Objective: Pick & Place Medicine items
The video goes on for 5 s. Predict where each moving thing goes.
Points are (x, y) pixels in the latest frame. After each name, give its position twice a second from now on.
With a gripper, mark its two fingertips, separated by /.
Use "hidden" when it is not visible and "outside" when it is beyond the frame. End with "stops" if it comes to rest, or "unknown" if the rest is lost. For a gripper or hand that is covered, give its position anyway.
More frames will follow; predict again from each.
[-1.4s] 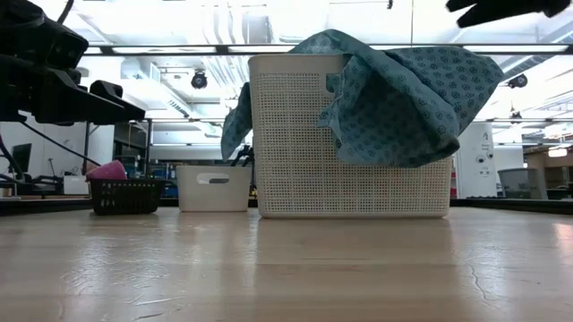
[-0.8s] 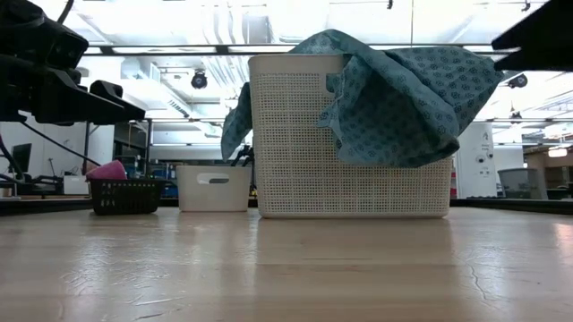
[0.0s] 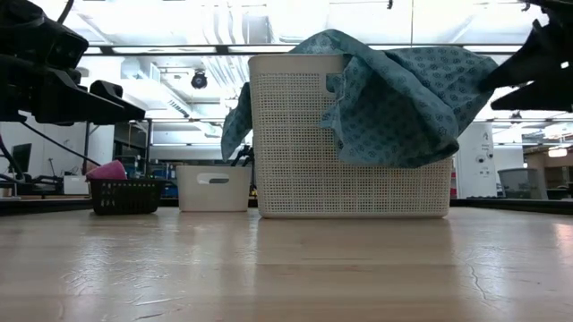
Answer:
teal patterned cloth: (380, 100) (380, 99) (380, 99) (381, 92) (377, 76) (366, 66) (359, 70) (349, 86) (340, 106) (338, 114) (338, 113)
robot's right gripper: (482, 107)/(493, 123) (473, 90)/(481, 109) (472, 94)/(476, 103) (470, 65)/(470, 66) (455, 33)/(455, 33) (428, 20)/(428, 20) (372, 53)/(372, 53) (337, 107)/(337, 107) (330, 151)/(330, 151) (333, 168)/(333, 168) (330, 148)/(330, 148)

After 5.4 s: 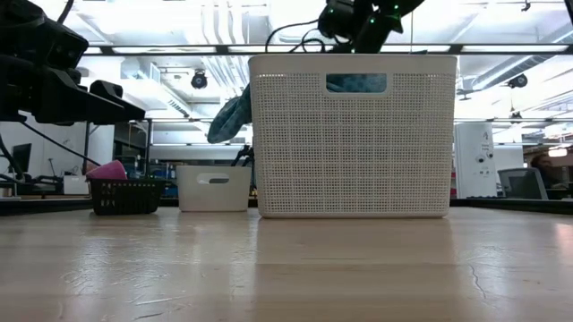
teal patterned cloth: (338, 111) (338, 110) (338, 110) (338, 110) (338, 110) (338, 110) (338, 110) (338, 110) (338, 109) (341, 108) (353, 111)
robot's right gripper: (325, 128)/(332, 131) (321, 103)/(331, 107) (330, 101)/(343, 105) (346, 105)/(360, 109) (291, 74)/(299, 76) (269, 90)/(278, 90) (262, 98)/(269, 99) (265, 104)/(270, 104) (271, 104)/(271, 104) (301, 86)/(301, 86) (355, 81)/(355, 81)

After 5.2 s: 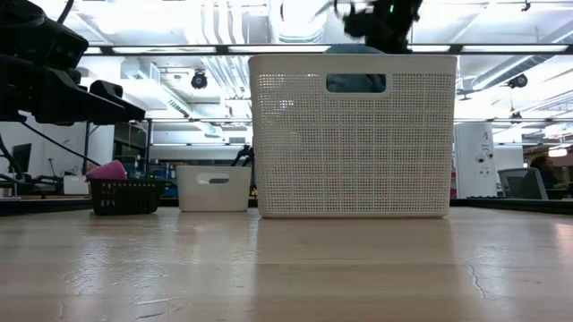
teal patterned cloth: (355, 115) (354, 141) (354, 148) (354, 148) (354, 145) (354, 140) stops
robot's right gripper: (365, 98)/(365, 98) (371, 163)/(371, 163) (372, 172)/(372, 172) (370, 172)/(370, 172) (361, 167)/(368, 167) (351, 146)/(364, 148) (353, 88)/(363, 95) (330, 16)/(336, 33) outside outside outside

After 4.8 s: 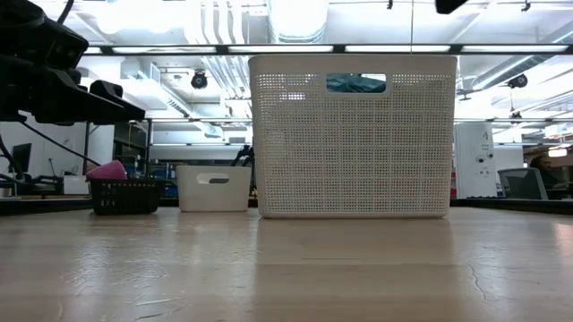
robot's right gripper: outside outside outside/(497, 23) (543, 13)/(495, 37) (540, 22)/(493, 43) (539, 21)/(493, 44) (540, 21)/(493, 44) (541, 20)/(492, 46) (537, 60)/(490, 83) (536, 68)/(489, 91) (537, 68)/(489, 91)

